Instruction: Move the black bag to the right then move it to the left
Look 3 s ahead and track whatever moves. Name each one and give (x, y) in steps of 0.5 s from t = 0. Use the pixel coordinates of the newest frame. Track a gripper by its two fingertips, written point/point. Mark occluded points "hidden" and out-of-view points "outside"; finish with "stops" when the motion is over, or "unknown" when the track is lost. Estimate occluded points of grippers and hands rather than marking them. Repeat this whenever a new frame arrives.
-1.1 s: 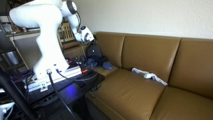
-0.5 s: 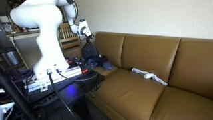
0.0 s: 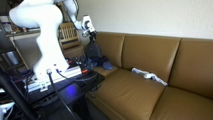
gripper: (94, 42)/(96, 39) (95, 41)/(97, 37) (91, 41)/(92, 38) (92, 46)/(94, 42) (95, 46)/(95, 42) (95, 46)/(95, 41) (94, 44)/(95, 40)

